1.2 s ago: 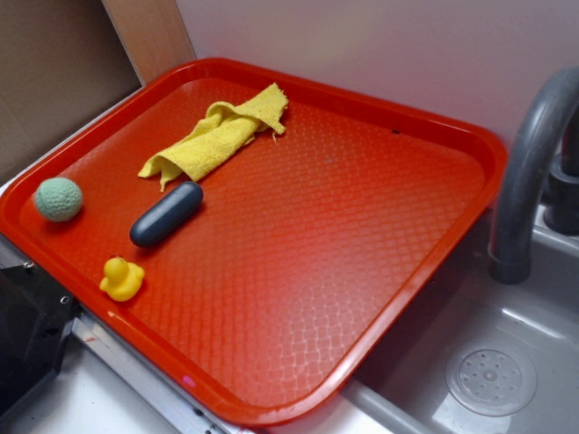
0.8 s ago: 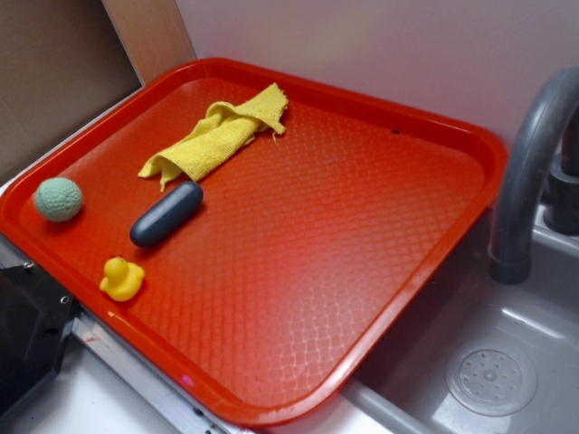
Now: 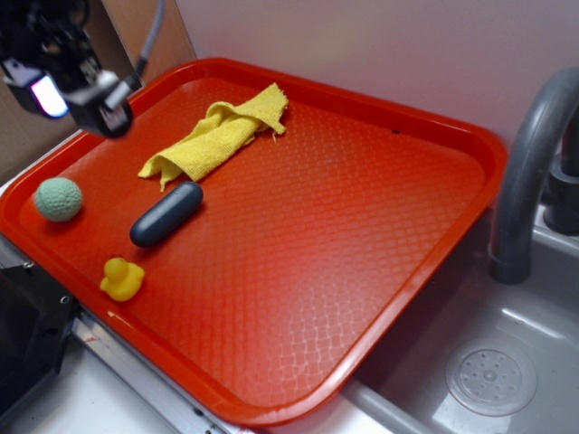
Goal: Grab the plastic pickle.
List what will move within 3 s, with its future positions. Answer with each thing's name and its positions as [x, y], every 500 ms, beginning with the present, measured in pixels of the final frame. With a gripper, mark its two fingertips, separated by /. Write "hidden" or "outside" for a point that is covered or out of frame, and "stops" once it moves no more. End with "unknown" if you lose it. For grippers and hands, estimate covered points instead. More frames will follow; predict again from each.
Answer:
dark green plastic pickle: [166, 214] [166, 214] [166, 214] [167, 215] [156, 188] [122, 117] [88, 47]
robot's right gripper: [74, 105]/[122, 117] [114, 162]/[163, 185] [129, 191]/[178, 218] [140, 208]/[189, 239] [154, 209]/[188, 232] [139, 181]/[167, 203] [74, 57]/[103, 72]

